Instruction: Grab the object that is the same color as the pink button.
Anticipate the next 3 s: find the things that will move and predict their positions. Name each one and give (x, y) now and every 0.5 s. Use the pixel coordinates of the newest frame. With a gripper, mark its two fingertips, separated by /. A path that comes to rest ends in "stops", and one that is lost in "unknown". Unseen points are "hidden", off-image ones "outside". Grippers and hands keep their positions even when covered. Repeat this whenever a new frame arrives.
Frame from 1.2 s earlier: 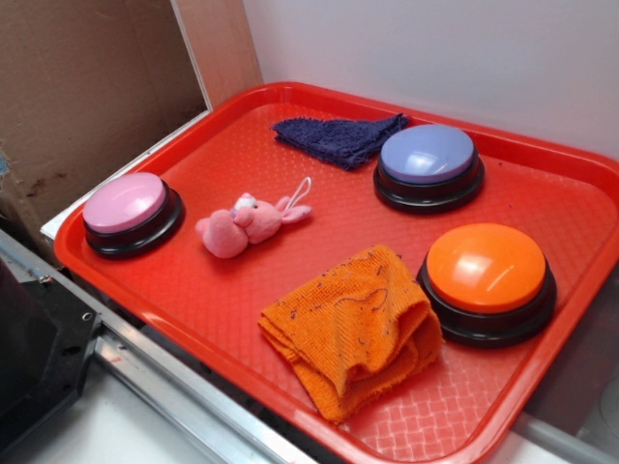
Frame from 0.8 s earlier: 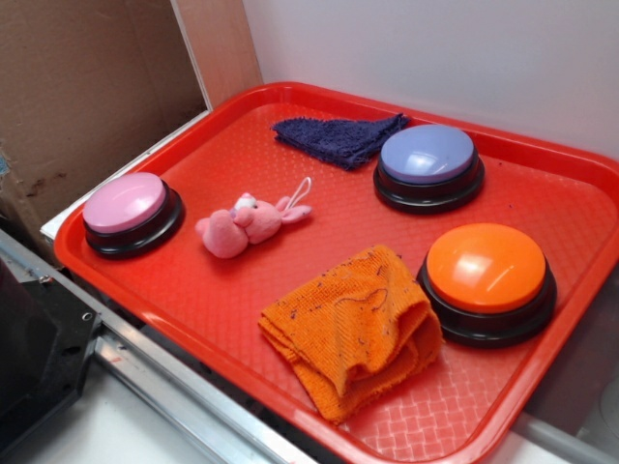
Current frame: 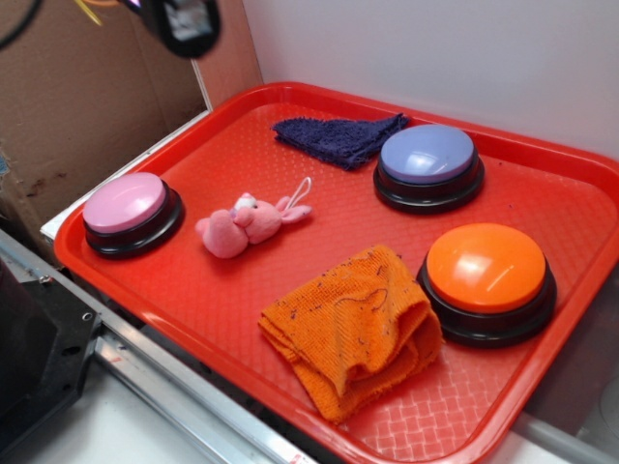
pink plush bunny: (250, 222) (250, 222) (250, 222) (249, 222) (248, 222) (239, 219) (247, 160)
robot's right gripper: (160, 18)/(200, 44) (179, 37)/(218, 62) (173, 133)/(217, 158) (196, 171)/(242, 195) (190, 203)/(234, 230) (196, 231)/(225, 251) (207, 175)/(230, 185)

